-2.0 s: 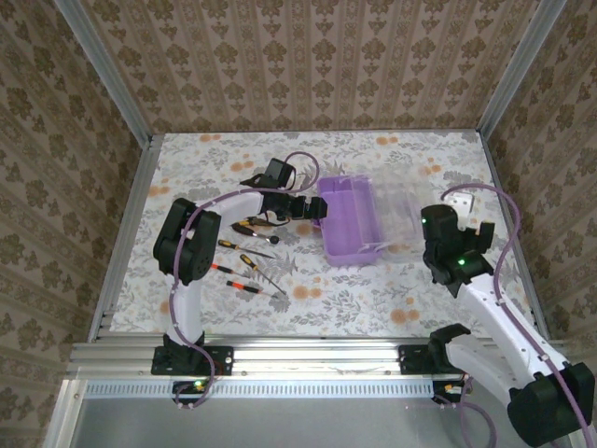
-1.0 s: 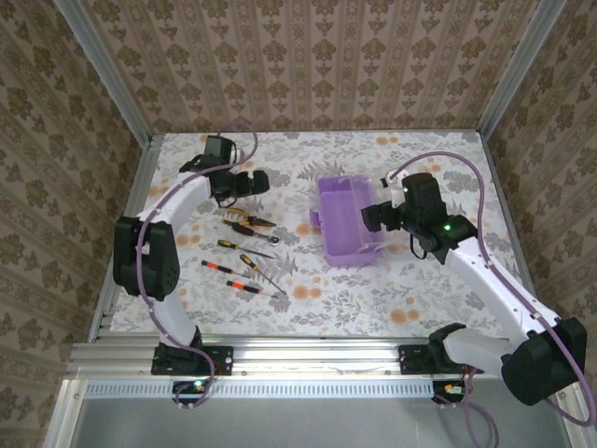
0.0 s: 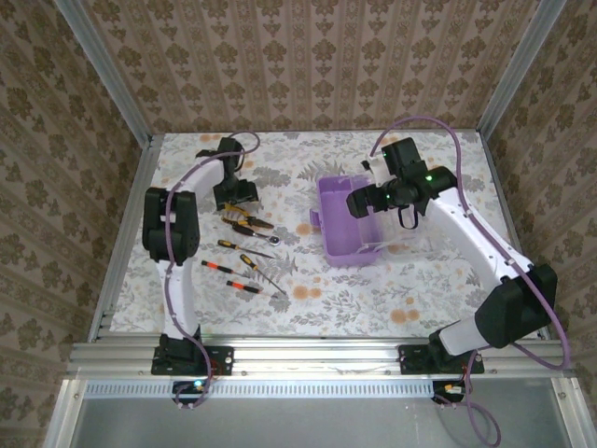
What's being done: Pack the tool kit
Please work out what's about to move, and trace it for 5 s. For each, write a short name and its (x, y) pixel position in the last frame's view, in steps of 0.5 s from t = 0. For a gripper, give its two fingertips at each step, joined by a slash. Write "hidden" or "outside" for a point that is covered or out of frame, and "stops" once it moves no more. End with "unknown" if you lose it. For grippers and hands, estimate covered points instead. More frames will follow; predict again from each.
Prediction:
yellow-handled pliers: (247, 217) (246, 217) (245, 217) (244, 217) (244, 217) (243, 216) (240, 216) (242, 213) (254, 212) (282, 199) (310, 186)
robot's left gripper: (230, 208)/(251, 203) (229, 207)/(248, 203) (214, 197)/(236, 203) (233, 192)/(247, 206) (251, 203)/(258, 221) (249, 212)/(254, 228) (253, 212)/(253, 213) (255, 207)/(255, 207) (266, 204)/(267, 204) (294, 167)/(295, 167) (318, 178)/(318, 178)
robot's right gripper: (353, 205)/(385, 193) (356, 210)/(387, 199) (356, 210)/(388, 199) (357, 212)/(389, 201) (358, 214)/(390, 203) (358, 214)/(391, 203) (361, 215)/(393, 205) (366, 216)/(399, 205) (361, 217)/(392, 206) (324, 221)/(354, 211) (314, 210)/(335, 207)

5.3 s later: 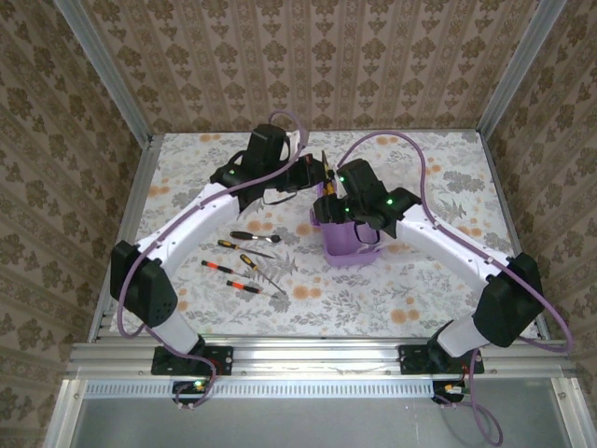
yellow-handled pliers: (327, 178) (333, 185) (338, 192) (338, 210) (338, 225) stops
ratchet wrench with dark handle: (256, 237) (256, 237) (256, 237) (256, 237) (256, 237) (256, 237) (256, 237) (255, 237) (255, 237) (257, 231) (278, 182)
robot's left gripper: (326, 174)/(327, 174) (328, 177)/(329, 177) (224, 177)/(257, 173) (215, 204)/(248, 203) (216, 205)/(248, 205) (220, 209)/(250, 216) (260, 217)/(272, 242) (261, 228)/(267, 246) (262, 231)/(266, 240) (266, 226)/(266, 226) (277, 180)/(278, 180)
robot's right gripper: (318, 209)/(334, 206) (327, 206)/(333, 205) (342, 213)/(347, 212) (334, 233)/(340, 232) (332, 233)/(338, 231) (324, 214)/(346, 209) (344, 196)/(380, 191) (358, 198)/(394, 194) (360, 199)/(396, 196) (361, 200)/(397, 197) (351, 210)/(383, 203)

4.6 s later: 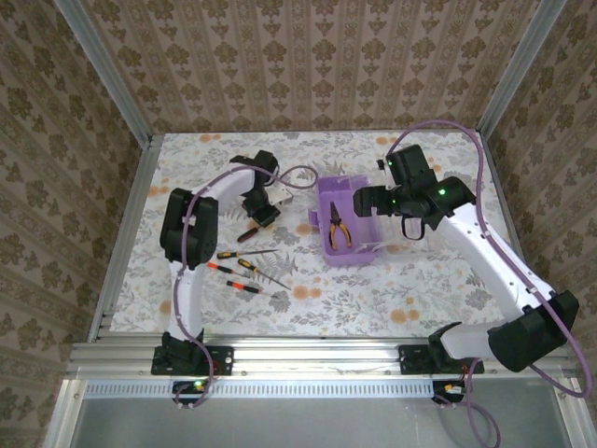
ratchet wrench with dark handle: (257, 229) (284, 171) (326, 169) (330, 166) (342, 172) (368, 181) (366, 200) (364, 207) stops
robot's left gripper: (266, 224)/(266, 224) (287, 163)/(287, 163) (325, 155)/(325, 155) (328, 151)/(328, 151) (318, 157)/(328, 156) (241, 189)/(271, 189) (232, 200)/(263, 202) (229, 200)/(260, 203) (228, 203)/(259, 206) (229, 208)/(259, 210) (222, 211)/(253, 216)
robot's right gripper: (361, 202)/(397, 199) (344, 212)/(374, 205) (319, 196)/(338, 188) (325, 187)/(327, 186) (340, 195)/(344, 194) (373, 204)/(378, 203) (374, 220)/(378, 218) (369, 224)/(373, 222) (368, 225)/(372, 224) (367, 227)/(374, 226) (359, 218)/(384, 214)

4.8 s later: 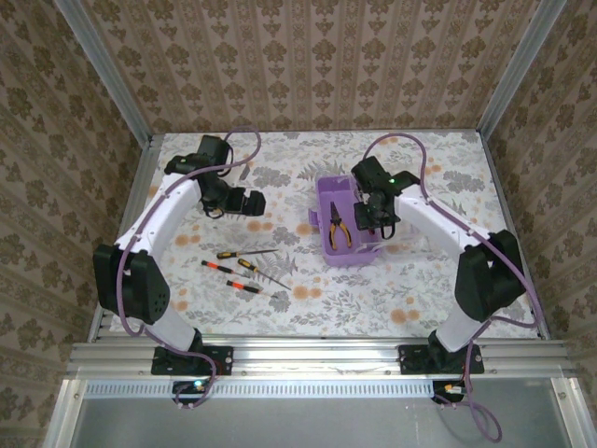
file with yellow-black handle: (245, 253) (245, 253) (245, 253) (245, 254) (248, 250) (253, 241) (254, 242) (251, 234) (255, 220) (290, 220) (311, 217)
robot's left gripper: (227, 208)/(258, 211) (219, 226)/(249, 239) (200, 249)/(221, 262) (208, 247)/(224, 257) (220, 249)/(232, 255) (221, 238)/(235, 247) (224, 232)/(238, 244) (235, 243)/(241, 247) (238, 242)/(240, 243) (277, 231)/(278, 233) (288, 227)/(289, 229)
robot's right gripper: (364, 222)/(377, 220) (358, 205)/(393, 197) (356, 207)/(391, 198) (356, 207)/(390, 198) (357, 207)/(391, 198) (357, 207)/(392, 198) (361, 206)/(396, 198) (360, 206)/(395, 198) (359, 207)/(393, 196) (344, 239)/(362, 203) (338, 242)/(351, 203)

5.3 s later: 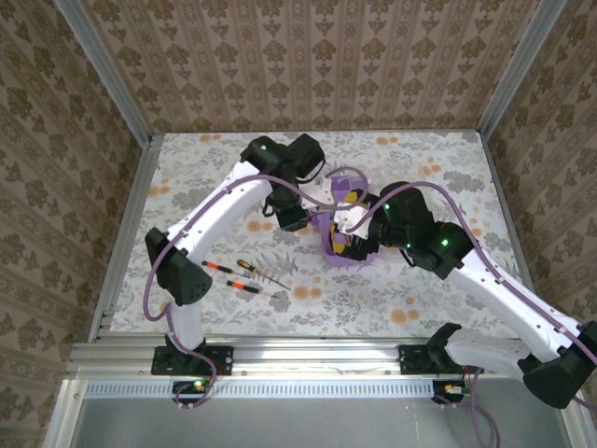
file with yellow-black handle: (321, 215) (324, 217) (327, 219) (331, 221) (354, 212) (396, 199) (410, 201) (400, 203) (391, 205) stops
robot's left gripper: (297, 225)/(298, 227) (303, 233)/(304, 236) (300, 228)/(301, 230) (298, 223)/(299, 228) (254, 167)/(280, 198) (209, 189)/(244, 194) (207, 198)/(242, 199) (210, 215)/(243, 212) (211, 246)/(241, 236) (211, 260)/(236, 245) (236, 262)/(255, 253)
robot's right gripper: (336, 240)/(346, 203) (336, 226)/(342, 203) (335, 219)/(336, 213) (334, 224)/(334, 222) (355, 224)/(355, 222) (412, 206)/(414, 206) (413, 206)/(414, 206) (392, 208)/(398, 208) (389, 208)/(407, 206) (374, 205)/(407, 198) (370, 206)/(404, 199)

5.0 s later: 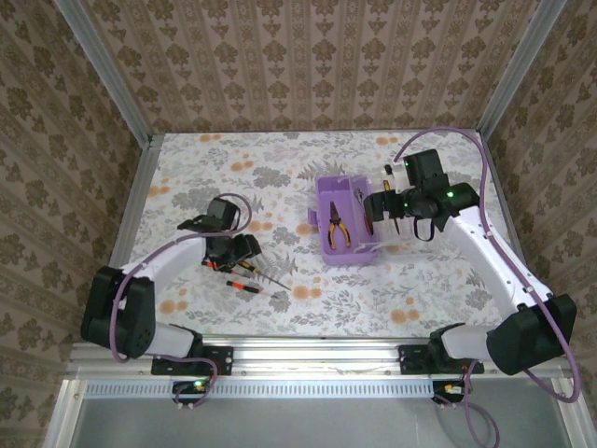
yellow-black screwdriver: (262, 273) (264, 272) (266, 270) (262, 275) (254, 280) (269, 218) (317, 201) (330, 191) (340, 184) (369, 191) (397, 197)
robot's left gripper: (236, 262)/(255, 253) (244, 265)/(258, 258) (249, 259)/(260, 254) (245, 265)/(256, 260) (248, 263)/(250, 263) (263, 202)/(266, 201) (312, 176)/(314, 175) (324, 171)/(327, 170) (293, 164)/(317, 159) (200, 216)/(233, 206) (192, 250)/(223, 236)
robot's right gripper: (370, 206)/(404, 199) (370, 208)/(403, 200) (370, 209)/(403, 200) (371, 211)/(404, 203) (372, 209)/(406, 200) (355, 216)/(383, 204) (321, 207)/(335, 199) (322, 199)/(327, 197) (337, 193)/(338, 193) (407, 197)/(408, 197) (415, 204)/(416, 204)

